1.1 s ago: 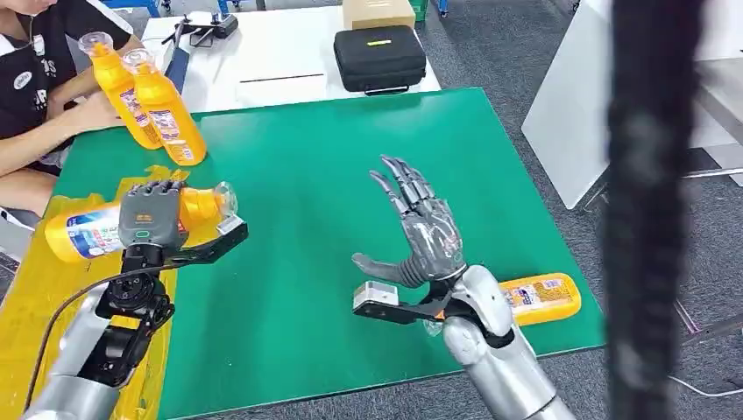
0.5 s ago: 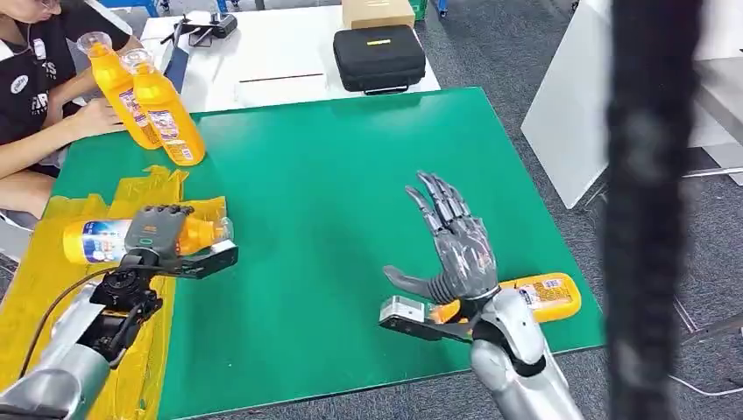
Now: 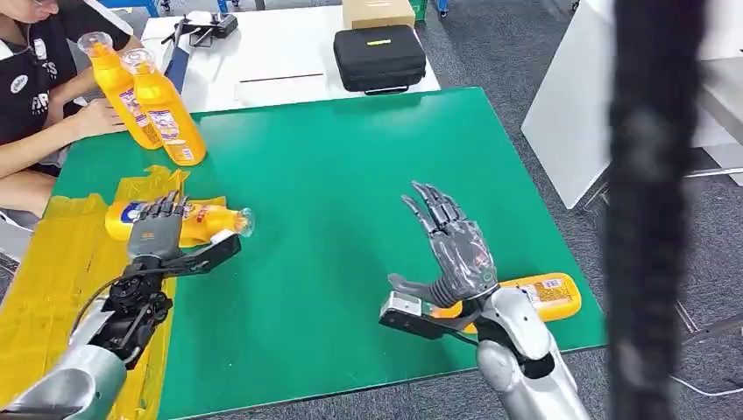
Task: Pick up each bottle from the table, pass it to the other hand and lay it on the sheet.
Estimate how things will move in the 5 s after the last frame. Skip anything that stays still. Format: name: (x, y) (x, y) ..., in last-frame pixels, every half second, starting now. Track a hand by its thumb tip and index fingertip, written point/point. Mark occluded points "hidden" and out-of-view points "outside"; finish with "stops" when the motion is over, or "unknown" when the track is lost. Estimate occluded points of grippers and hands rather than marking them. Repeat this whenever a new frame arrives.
orange detergent bottle: (175, 222) (171, 239) (82, 163) (74, 125) (94, 120) stops
orange detergent bottle: (506, 304) (506, 304) (506, 304) (506, 304) (506, 304) (501, 300) (491, 293) (482, 287) (472, 274) (459, 222) (443, 160)
left robot hand: (200, 237)/(186, 196) (233, 231)/(195, 175) (234, 233)/(193, 173) (237, 234)/(194, 171) (241, 234)/(200, 171) (245, 232)/(204, 173) (248, 231)/(205, 174) (251, 230)/(207, 175) (250, 233)/(207, 179) (262, 231)/(222, 168) (285, 230)/(256, 151)
right robot hand: (389, 277)/(402, 197) (417, 303)/(410, 226) (486, 309)/(479, 240) (523, 316)/(521, 257) (530, 319)/(538, 269) (523, 315)/(536, 271) (510, 310)/(526, 271) (497, 305)/(515, 271) (489, 300)/(507, 262) (470, 264)/(498, 220) (441, 216)/(482, 171)
human hand on the left: (109, 101)/(130, 117) (130, 189)/(108, 216) (69, 150)/(107, 176) (71, 140)/(119, 164) (72, 119)/(101, 139) (64, 105)/(86, 123) (69, 110)/(91, 126) (74, 115)/(95, 129) stops

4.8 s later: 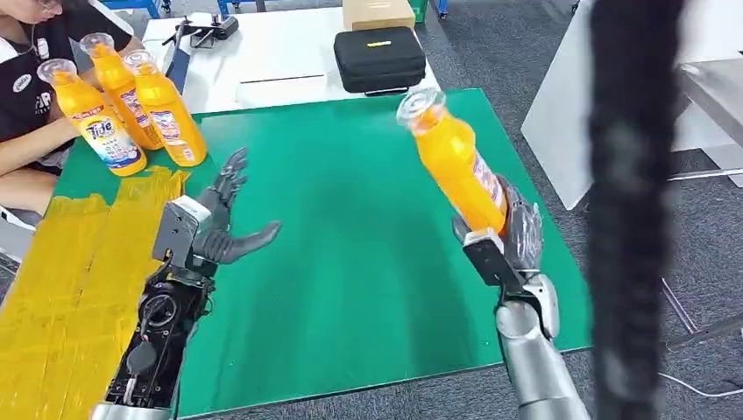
orange detergent bottle: (457, 166) (420, 152) (346, 160) (281, 198) (275, 202) (269, 206) (250, 198) (214, 189) (187, 196) (186, 203) (172, 223)
left robot hand: (280, 224)/(246, 150) (293, 239)/(271, 153) (313, 244)/(303, 154) (317, 241)/(310, 150) (312, 244)/(303, 166) (306, 248)/(296, 182) (292, 232)/(277, 181) (251, 216)/(237, 169) (207, 219)/(204, 171) (200, 227)/(202, 181) (185, 256)/(179, 207)
right robot hand: (455, 220)/(497, 176) (420, 210)/(459, 164) (358, 217)/(387, 164) (310, 255)/(318, 193) (302, 264)/(313, 201) (295, 273)/(308, 209) (292, 283)/(304, 205) (321, 284)/(342, 195) (364, 278)/(401, 185) (383, 275)/(426, 183) (373, 272)/(413, 182)
human hand on the right: outside outside outside outside outside outside outside outside outside (62, 140)/(51, 149) (41, 153)/(30, 163)

